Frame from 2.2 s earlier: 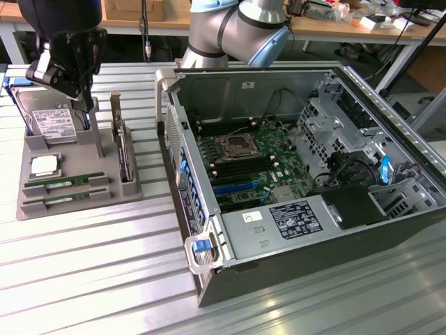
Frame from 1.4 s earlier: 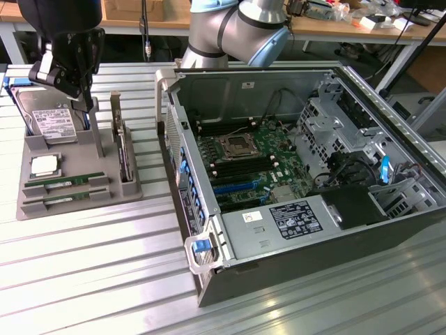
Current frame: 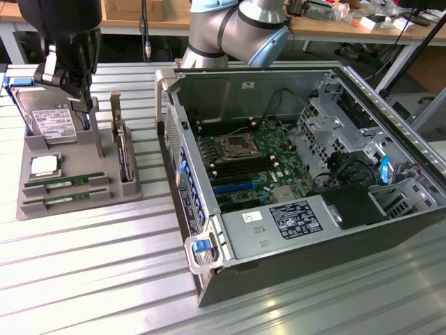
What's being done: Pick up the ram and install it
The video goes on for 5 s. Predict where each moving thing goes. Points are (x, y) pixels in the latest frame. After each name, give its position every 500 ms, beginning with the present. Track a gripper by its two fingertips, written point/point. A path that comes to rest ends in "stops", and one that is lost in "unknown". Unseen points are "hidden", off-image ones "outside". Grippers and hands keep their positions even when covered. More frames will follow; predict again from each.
gripper: (85, 108)/(85, 108) (85, 108)/(84, 108) (84, 109)/(84, 109) (84, 109)/(84, 109) (84, 110)/(84, 110) (84, 110)/(84, 110) (85, 104)/(83, 116) (85, 105)/(83, 118) (86, 107)/(84, 120) stops

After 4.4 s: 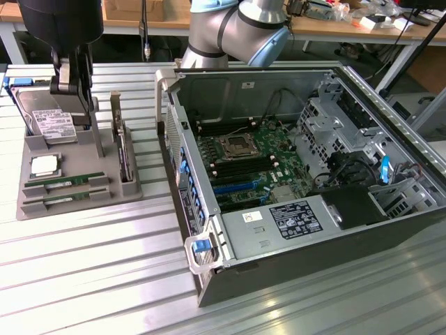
gripper: (86, 109)/(84, 122) (87, 110)/(85, 123) (87, 111)/(85, 124) (87, 112)/(85, 125) (87, 114)/(86, 126) (88, 115)/(86, 128) (88, 116)/(86, 129) (88, 117)/(87, 130) (88, 118)/(87, 131) stops

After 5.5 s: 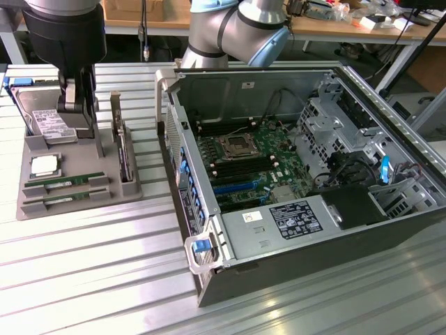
gripper: (89, 122)/(88, 135) (90, 123)/(88, 136) (90, 124)/(89, 137) (90, 126)/(89, 138) (91, 127)/(89, 140) (91, 128)/(89, 141) (91, 129)/(90, 142) (91, 130)/(90, 143) (90, 132)/(90, 144) (87, 133)/(87, 146) (87, 134)/(87, 147)

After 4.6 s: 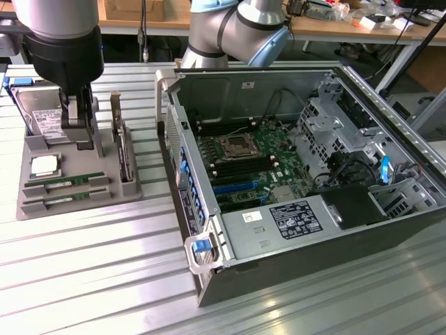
gripper: (87, 133)/(87, 146) (87, 134)/(87, 147) (87, 135)/(87, 148) (87, 136)/(87, 149) (87, 137)/(87, 150) (88, 139)/(88, 151) (88, 140)/(88, 153) (88, 141)/(88, 154) stops

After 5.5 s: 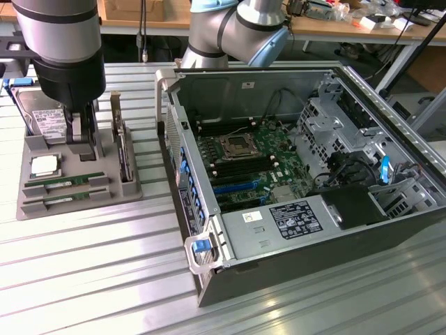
gripper: (89, 145)/(89, 157) (90, 146)/(90, 158) (89, 147)/(89, 159) (87, 148)/(87, 160) (82, 150)/(82, 162) (82, 151)/(81, 163) (81, 152)/(81, 164) (82, 154)/(82, 166) (82, 156)/(82, 168) stops

